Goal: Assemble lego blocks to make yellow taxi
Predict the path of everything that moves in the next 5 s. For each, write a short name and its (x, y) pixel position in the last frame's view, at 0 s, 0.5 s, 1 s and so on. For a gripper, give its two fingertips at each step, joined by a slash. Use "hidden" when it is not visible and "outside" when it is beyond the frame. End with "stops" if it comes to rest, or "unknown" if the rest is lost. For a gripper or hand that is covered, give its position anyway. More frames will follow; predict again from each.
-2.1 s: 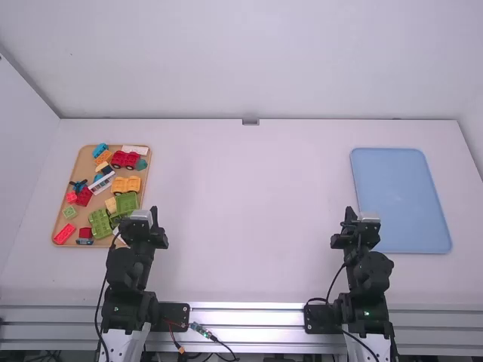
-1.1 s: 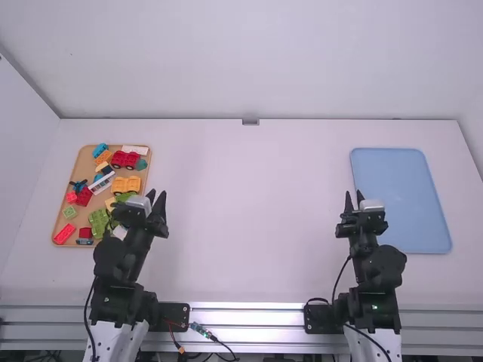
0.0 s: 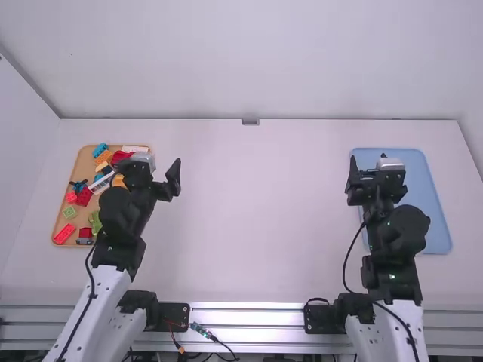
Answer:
robot's left gripper: (150, 156)/(178, 160) (159, 162)/(191, 167) (160, 165)/(191, 167) (148, 173)/(177, 163) (135, 163)/(160, 145) (142, 171)/(164, 150) (123, 181)/(135, 155) (133, 187)/(141, 164) (131, 191)/(138, 168) (132, 195)/(138, 173) (133, 197)/(138, 176)
robot's right gripper: (353, 158)/(380, 155) (339, 148)/(375, 144) (329, 150)/(366, 146) (325, 148)/(360, 143) (303, 158)/(333, 148) (300, 162)/(330, 151) (304, 162)/(333, 151) (314, 161)/(343, 151) stops

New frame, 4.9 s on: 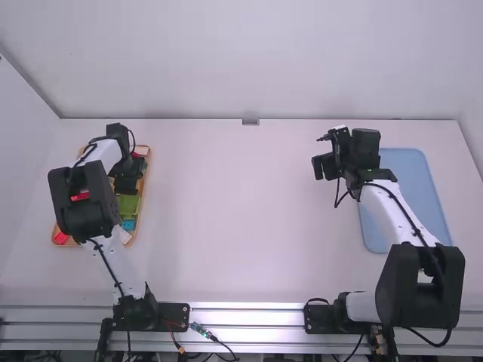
yellow wheeled car base: (126, 185) (125, 186) (124, 186) (126, 184) (128, 183) (129, 183) (130, 182) (129, 180) (156, 185) (232, 205) (242, 220)
robot's left gripper: (132, 195)/(138, 173) (130, 201)/(134, 179) (127, 199)/(131, 178) (128, 196)/(132, 180) (130, 195)/(134, 180) (132, 197)/(137, 175) (134, 194)/(138, 179) (133, 197)/(137, 183) (141, 168)/(152, 157) (226, 190)/(236, 202) (232, 215)/(232, 231)

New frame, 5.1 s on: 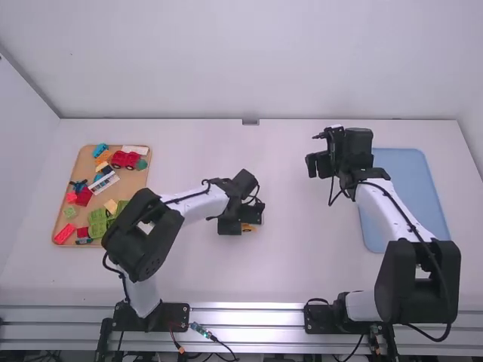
robot's left gripper: (232, 214)/(231, 231) (235, 192)/(235, 222) (138, 137)/(169, 141) (95, 194)/(116, 171) (91, 184)/(113, 163) (87, 169)/(112, 154) (92, 179)/(117, 162) (86, 164)/(112, 150) (83, 165)/(107, 147) (91, 169)/(112, 154) (89, 166)/(110, 150)
robot's right gripper: (306, 159)/(336, 151) (299, 160)/(328, 150) (299, 157)/(328, 147) (299, 156)/(328, 146) (299, 157)/(328, 147) (297, 157)/(326, 147) (297, 157)/(326, 147) (297, 160)/(326, 150) (297, 159)/(326, 149) (297, 160)/(326, 150) (293, 162)/(321, 151)

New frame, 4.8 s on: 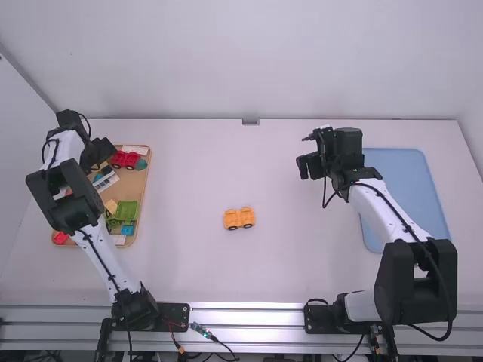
red wheeled car base: (125, 160) (124, 160) (123, 161) (128, 181) stops
long white striped brick: (103, 183) (104, 184) (105, 185) (102, 190) (102, 191) stops
robot's left gripper: (90, 171)/(112, 155) (93, 171)/(112, 157) (96, 171)/(111, 160) (92, 179)/(113, 167) (94, 166)/(121, 168) (99, 167)/(116, 172) (100, 171)/(114, 176) stops

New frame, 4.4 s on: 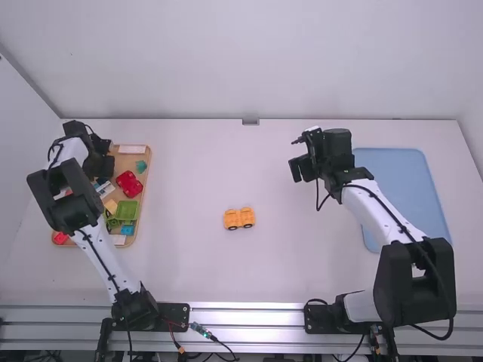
robot's left gripper: (102, 173)/(111, 174) (100, 173)/(112, 174) (103, 172)/(109, 174) (104, 174)/(110, 175) (107, 170)/(112, 170) (104, 153)/(109, 154) (117, 156)/(123, 156) (96, 170)/(101, 169) (103, 167)/(108, 165) (103, 168)/(111, 166) (99, 166)/(115, 164)
robot's right gripper: (290, 163)/(318, 151) (290, 163)/(318, 151) (289, 163)/(318, 151) (289, 161)/(318, 150) (289, 161)/(318, 150) (288, 161)/(316, 151) (278, 163)/(304, 151) stops

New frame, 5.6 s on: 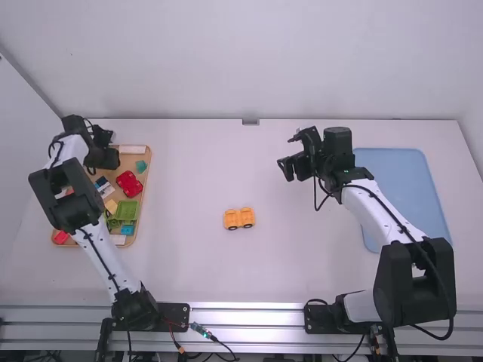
robot's left gripper: (105, 161)/(119, 163) (105, 168)/(119, 169) (103, 169)/(115, 168) (97, 168)/(112, 166) (104, 161)/(121, 160) (104, 164)/(121, 163) (109, 163)/(127, 164) (108, 169)/(123, 168) (112, 170)/(121, 169) stops

